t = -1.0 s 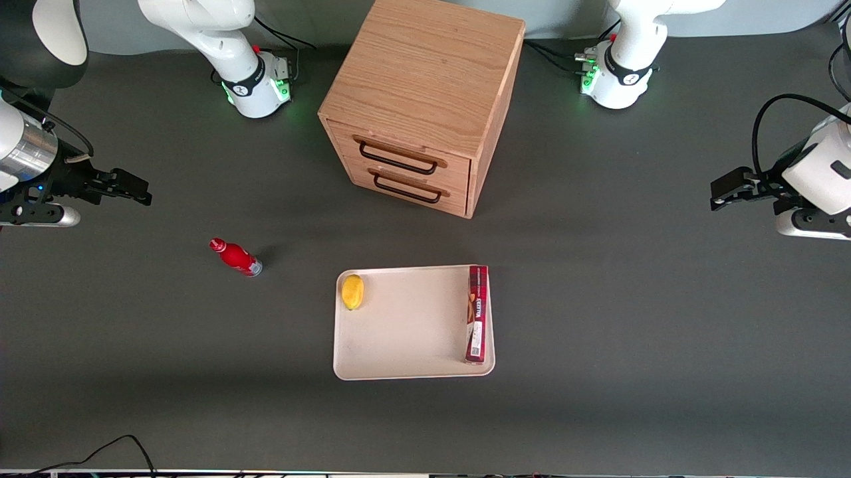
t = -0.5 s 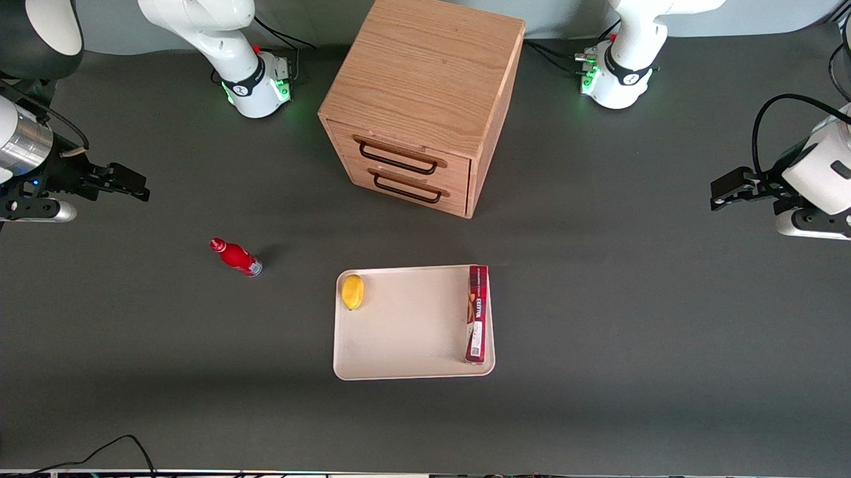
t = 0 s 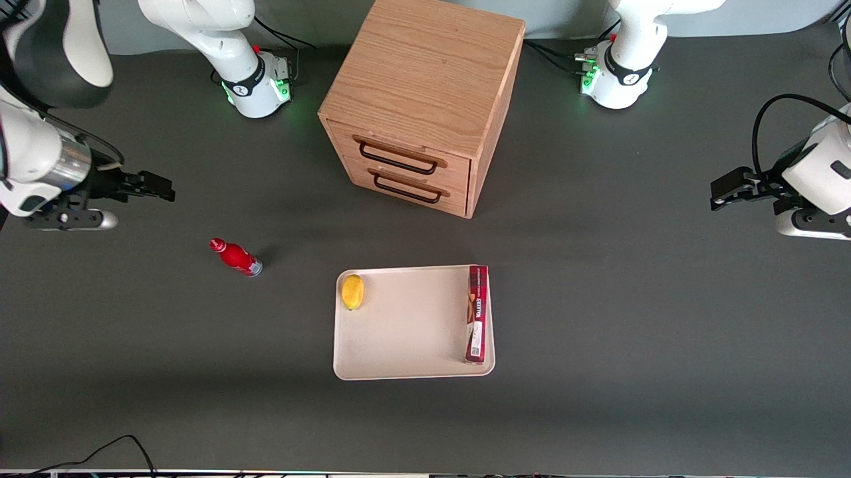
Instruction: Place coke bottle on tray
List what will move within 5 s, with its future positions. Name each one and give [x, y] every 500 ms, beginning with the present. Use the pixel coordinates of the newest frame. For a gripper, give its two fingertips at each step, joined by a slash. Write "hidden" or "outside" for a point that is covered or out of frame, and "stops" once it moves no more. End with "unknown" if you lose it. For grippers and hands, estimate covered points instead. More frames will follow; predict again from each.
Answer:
red coke bottle: [237, 258] [237, 258] [237, 258] [237, 258] [237, 258] [231, 255] [215, 247] [182, 230] [250, 290] [323, 339] [358, 356]
gripper: [131, 199]/[174, 198] [175, 219]/[213, 218] [183, 236]/[219, 236] [199, 244]/[234, 245] [202, 247]/[235, 249] [216, 250]/[227, 251] [204, 248]/[217, 249] [146, 223]/[162, 224] [214, 284]/[229, 287] [304, 329]/[319, 334] [343, 344]/[356, 348]

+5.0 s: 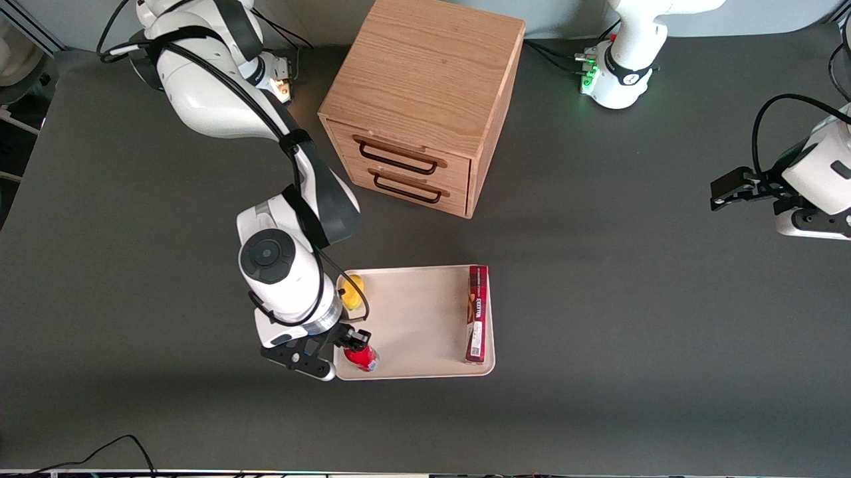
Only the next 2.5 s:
gripper: [343, 344]/[356, 348] [352, 344]/[365, 349] [340, 340]/[374, 352] [300, 310]/[341, 324] [182, 231]/[228, 237] [90, 166]/[135, 169]

